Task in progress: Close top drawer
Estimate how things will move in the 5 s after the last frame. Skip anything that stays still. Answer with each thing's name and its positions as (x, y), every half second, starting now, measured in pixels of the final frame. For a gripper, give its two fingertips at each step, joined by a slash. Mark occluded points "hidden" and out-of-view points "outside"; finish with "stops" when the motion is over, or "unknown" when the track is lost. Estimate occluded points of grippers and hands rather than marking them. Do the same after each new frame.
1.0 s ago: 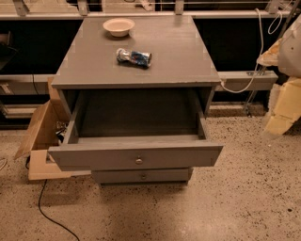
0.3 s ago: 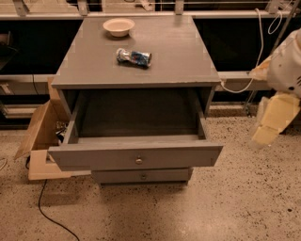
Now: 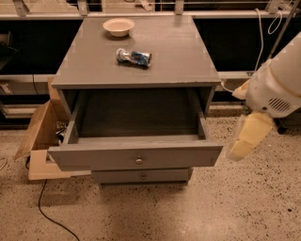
gray wooden drawer with knob: (136, 128) (136, 128) (136, 128) (136, 128) (136, 128) (136, 128) (136, 127) (136, 125) (136, 125) (136, 124) (136, 120)
robot gripper with yellow fingers: (232, 158)/(233, 95) (207, 176)/(211, 118) (203, 183)/(211, 127) (193, 198)/(200, 151) (178, 197)/(182, 177) (175, 185)/(176, 179) (177, 174)/(179, 169) (177, 173)/(179, 169) (177, 172)/(179, 168) (173, 162)/(175, 158) (170, 152)/(172, 148)

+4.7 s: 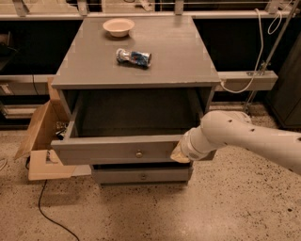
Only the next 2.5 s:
gray wooden drawer with knob: (136, 123) (136, 118) (137, 113) (137, 107) (137, 104) (137, 104)
robot gripper with yellow fingers: (172, 158)/(174, 154) (169, 148)/(171, 144) (167, 139)/(168, 135) (165, 130)/(167, 127) (166, 125)/(167, 121) (171, 129)/(173, 125)

